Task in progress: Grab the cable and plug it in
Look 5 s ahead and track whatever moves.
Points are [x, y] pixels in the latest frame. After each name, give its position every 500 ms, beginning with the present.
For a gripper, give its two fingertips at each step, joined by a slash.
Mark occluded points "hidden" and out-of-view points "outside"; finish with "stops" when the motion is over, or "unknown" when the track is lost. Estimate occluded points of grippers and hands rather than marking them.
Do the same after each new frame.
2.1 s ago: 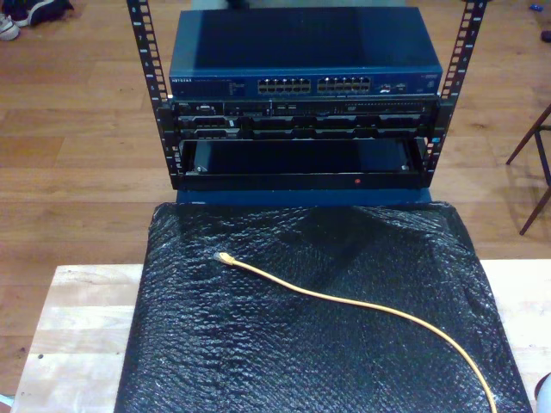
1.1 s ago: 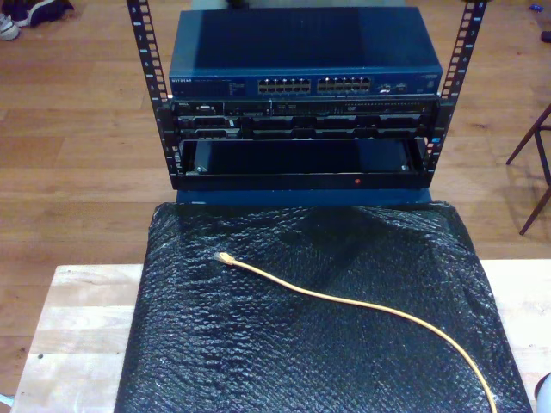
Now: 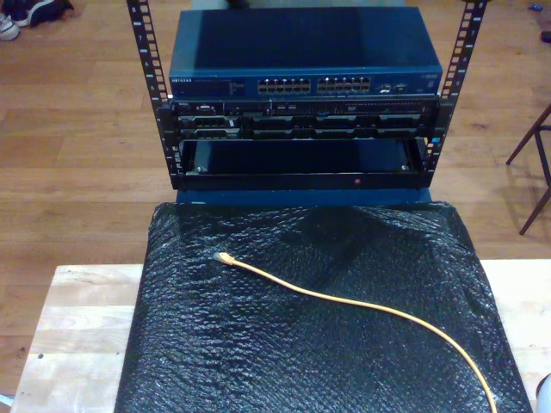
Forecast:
robot's left gripper: outside outside outside outside outside outside [75, 396]/outside [95, 392]/outside [91, 386]/outside [86, 379]/outside [82, 374]/outside
robot's right gripper: outside outside outside outside outside outside outside outside [484, 194]/[484, 144] [397, 178]/[402, 132] [326, 198]/[335, 153]

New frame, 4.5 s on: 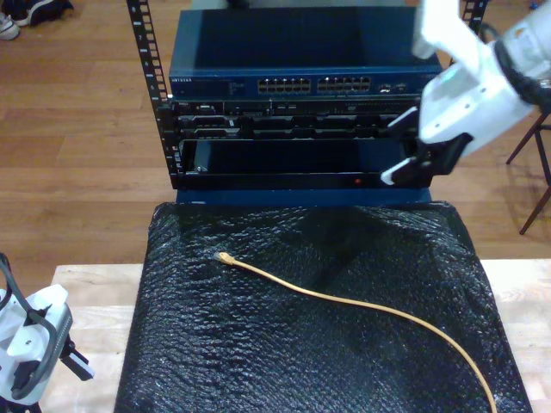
yellow ethernet cable: [372, 306] [372, 306] [372, 306] [372, 306] [372, 306] [372, 306] [372, 306] [373, 305] [379, 300] [395, 291] [417, 287]
robot's left gripper: [86, 379]/outside [82, 374]/outside [77, 372]/outside [71, 375]/outside [72, 376]/outside [72, 376]/outside [72, 377]/outside [72, 377]/outside [72, 377]/outside [73, 376]/outside [107, 365]/outside
robot's right gripper: [397, 178]/[402, 132] [326, 198]/[335, 153] [267, 234]/[280, 191] [242, 262]/[262, 222] [227, 284]/[246, 245] [229, 275]/[241, 251] [238, 265]/[245, 249] [238, 261]/[242, 253] [240, 251]/[242, 245] [253, 230]/[253, 224] [296, 233]/[296, 226]

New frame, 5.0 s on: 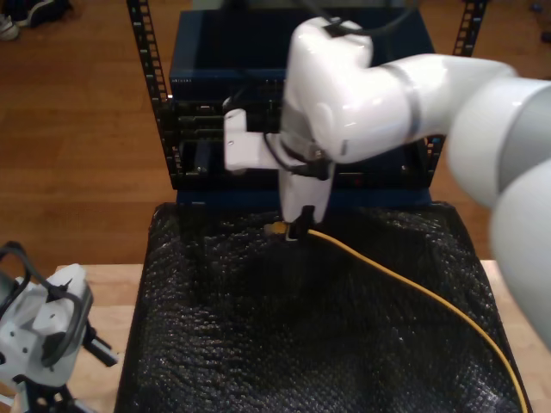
yellow ethernet cable: [417, 287] [435, 293] [441, 301] [433, 307] [427, 307] [422, 306] [421, 305] [420, 305] [420, 305] [419, 306] [416, 308]
robot's left gripper: [107, 365]/outside [174, 302]/[162, 354] [237, 254]/[228, 304] [258, 216]/[250, 266] [282, 214]/[273, 263] [283, 213]/[277, 254] [283, 218]/[278, 250] [285, 223]/[281, 249] [286, 225]/[282, 246] [285, 227]/[283, 244] [288, 221]/[287, 237]
robot's right gripper: [296, 233]/[296, 226] [332, 233]/[331, 226] [344, 243]/[343, 236] [335, 250]/[334, 242] [330, 246]/[329, 238] [323, 243]/[323, 235] [321, 241]/[321, 233] [321, 242]/[320, 234] [321, 241]/[320, 233] [316, 242]/[316, 234] [311, 245]/[311, 237]

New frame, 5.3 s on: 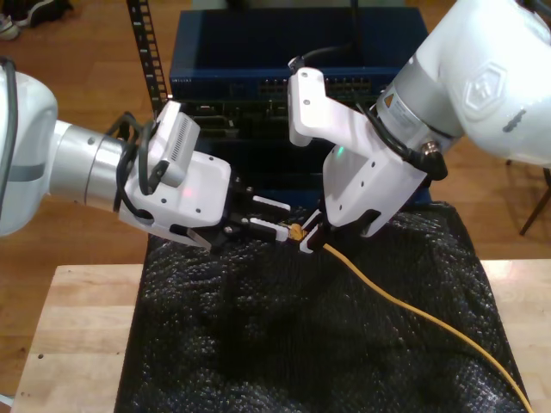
yellow ethernet cable: [414, 309] [414, 308] [413, 308] [414, 308] [415, 312] [410, 319] [410, 310] [410, 307] [408, 305] [401, 305] [395, 302]
robot's left gripper: [281, 218]/[279, 234] [280, 219]/[278, 232] [280, 225]/[279, 238] [281, 229]/[281, 235] [283, 234]/[282, 240] [284, 243]/[283, 248] [273, 222]/[272, 226] [275, 230]/[273, 233] [273, 227]/[269, 230] [269, 225]/[264, 228] [257, 208]/[252, 210]
robot's right gripper: [312, 245]/[311, 237] [312, 245]/[312, 238] [312, 243]/[311, 236] [313, 243]/[313, 235] [324, 260]/[316, 211] [337, 254]/[318, 190] [360, 244]/[342, 171] [364, 233]/[348, 152] [350, 235]/[334, 149] [317, 250]/[299, 162] [301, 246]/[285, 159]

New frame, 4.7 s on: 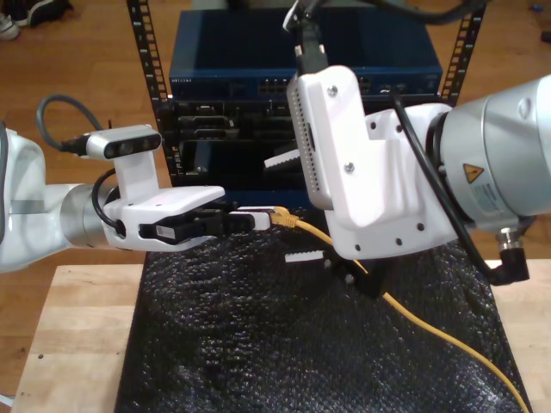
yellow ethernet cable: [397, 305] [394, 300] [390, 295] [387, 296] [384, 301] [388, 293] [387, 294] [384, 298] [388, 293] [395, 285] [396, 280]
robot's left gripper: [267, 225]/[262, 228] [252, 206]/[247, 208] [250, 209]/[244, 211] [250, 212]/[244, 213] [249, 214]/[243, 214] [251, 216]/[245, 216] [251, 217]/[245, 217] [250, 217]/[244, 217] [249, 217]/[242, 217] [249, 217]/[242, 217] [253, 217]/[234, 218]
robot's right gripper: [297, 253]/[278, 167] [302, 244]/[287, 158] [298, 231]/[287, 147] [296, 224]/[289, 153] [288, 224]/[281, 171] [286, 220]/[281, 177] [281, 219]/[276, 186] [275, 222]/[270, 193] [274, 218]/[271, 195] [273, 213]/[271, 198] [272, 212]/[270, 201]

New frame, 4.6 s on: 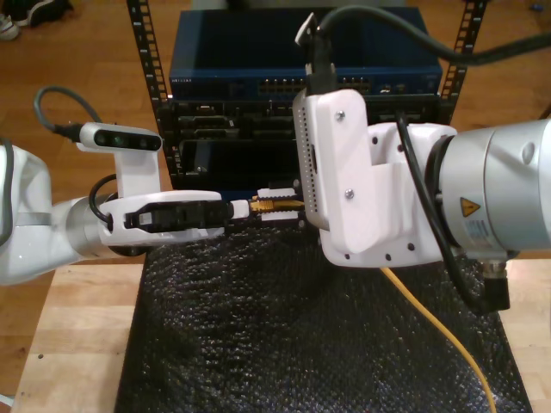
yellow ethernet cable: [396, 283] [396, 279] [397, 274] [407, 268] [463, 258] [512, 258] [511, 266] [507, 274] [504, 283] [501, 289] [499, 294]
robot's left gripper: [249, 217]/[242, 217] [257, 219]/[235, 219] [266, 219]/[219, 219] [274, 217]/[229, 221] [265, 218]/[239, 231] [222, 232]/[208, 258] [128, 268]/[104, 314] outside outside outside outside
robot's right gripper: [273, 212]/[271, 199] [272, 212]/[270, 201] [270, 210]/[269, 199] [285, 183]/[285, 172] [394, 185]/[395, 176] [453, 219]/[454, 211] [454, 236]/[455, 228] [452, 248]/[453, 240] [451, 262]/[452, 255] [452, 274]/[453, 266] [451, 286]/[452, 279]

